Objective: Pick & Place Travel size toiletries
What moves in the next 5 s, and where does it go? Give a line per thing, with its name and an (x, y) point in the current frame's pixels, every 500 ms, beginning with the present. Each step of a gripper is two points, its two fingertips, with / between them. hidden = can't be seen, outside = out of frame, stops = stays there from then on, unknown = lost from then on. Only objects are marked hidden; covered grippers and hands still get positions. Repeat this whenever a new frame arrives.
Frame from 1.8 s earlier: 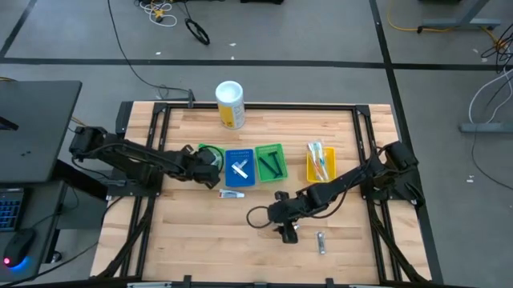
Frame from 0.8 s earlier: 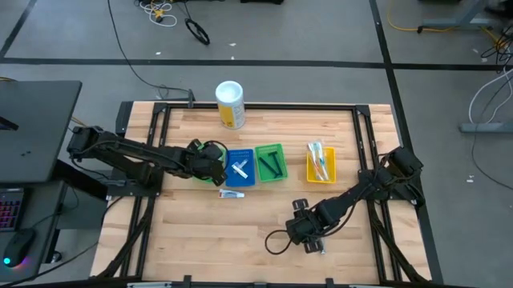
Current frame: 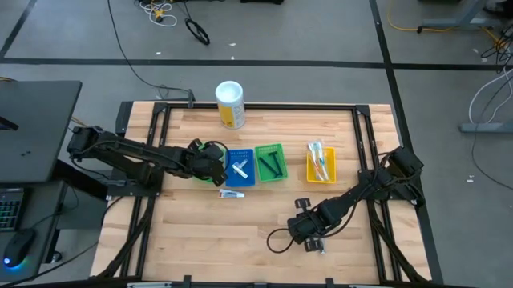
silver nail clipper: hidden hidden (251, 204) (241, 178) (241, 177) (242, 178) (242, 177) (242, 173) stops
robot's left gripper: (218, 154)/(223, 162) (215, 156)/(220, 164) (206, 156)/(211, 165) (207, 158)/(212, 167) (228, 169)/(232, 177) (240, 172)/(244, 179) (243, 175)/(244, 176) (242, 172)/(243, 173) (235, 160)/(236, 161) (237, 163)/(239, 164) (237, 159)/(241, 166)
robot's right gripper: (299, 229)/(298, 225) (291, 232)/(290, 228) (260, 210)/(260, 207) (246, 182)/(247, 179) (247, 183)/(248, 180) (247, 183)/(248, 179) (247, 182)/(248, 179) (247, 185)/(250, 177) (261, 198)/(264, 187) (273, 214)/(276, 202) (273, 214)/(276, 202)

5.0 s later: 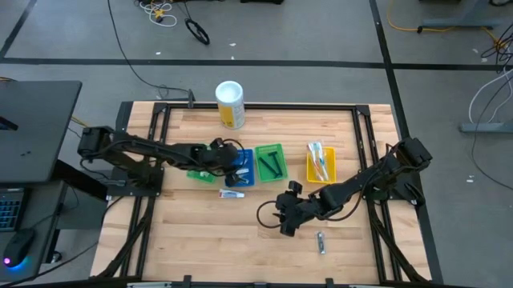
robot's left gripper: (237, 159)/(241, 166) (237, 188)/(238, 197) (236, 195)/(237, 203) (238, 192)/(238, 202) (237, 188)/(237, 199) (236, 194)/(236, 203) (236, 197)/(236, 200) (234, 197)/(235, 200) (212, 168)/(214, 170) (209, 160)/(211, 162) (209, 160)/(213, 166)

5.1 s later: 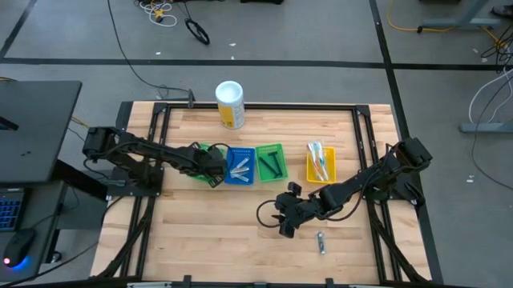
robot's left gripper: (209, 159)/(214, 166) (209, 156)/(214, 163) (211, 152)/(216, 159) (211, 153)/(216, 160) (211, 153)/(216, 160) (211, 153)/(216, 160) (220, 158)/(224, 166) (234, 175)/(236, 183) (241, 184)/(244, 190) (255, 190)/(258, 196) (257, 191)/(260, 197)
robot's right gripper: (272, 216)/(275, 205) (287, 220)/(291, 210) (314, 235)/(323, 228) (322, 246)/(332, 242) (318, 247)/(328, 242) (319, 246)/(326, 243) (319, 243)/(322, 241) (288, 225)/(291, 223) (266, 207)/(267, 204) (265, 203)/(267, 200) (263, 200)/(264, 197)

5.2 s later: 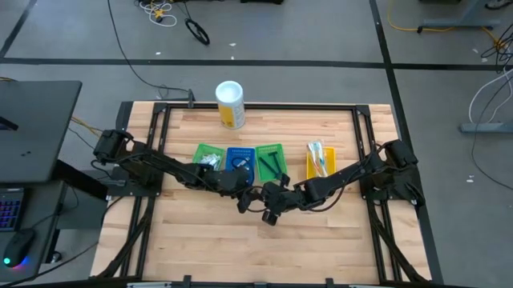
silver nail clipper: hidden hidden hidden (251, 178) (242, 162) (243, 164) (242, 166) stops
robot's left gripper: (257, 191)/(260, 197) (259, 190)/(260, 192) (258, 189)/(259, 190) (252, 176)/(253, 177) (236, 157)/(237, 158) (241, 163)/(243, 164) (243, 161)/(244, 162) (243, 161)/(244, 163) (244, 162)/(246, 164) (243, 161)/(247, 167) (232, 158)/(233, 163)
robot's right gripper: (260, 199)/(261, 195) (259, 196)/(261, 193) (259, 198)/(261, 192) (271, 202)/(276, 192) (272, 205)/(277, 195) (272, 207)/(277, 198) (272, 207)/(277, 198) (272, 207)/(277, 198) (272, 207)/(277, 198) (270, 209)/(275, 199) (272, 199)/(274, 194)

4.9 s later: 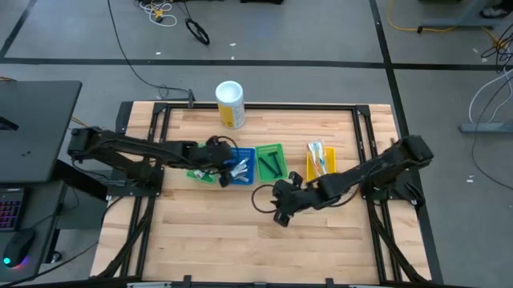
robot's left gripper: (236, 159)/(239, 164) (212, 147)/(212, 148) (184, 143)/(184, 143) (191, 158)/(191, 158) (197, 164)/(197, 164) (199, 166)/(199, 166) (201, 168)/(201, 168) (202, 170)/(201, 171) stops
robot's right gripper: (271, 203)/(274, 196) (286, 187)/(286, 186) (301, 180)/(301, 179) (320, 175)/(319, 174) (334, 179)/(334, 178) (331, 186)/(330, 185) (327, 191)/(326, 189) (325, 185)/(325, 184) stops

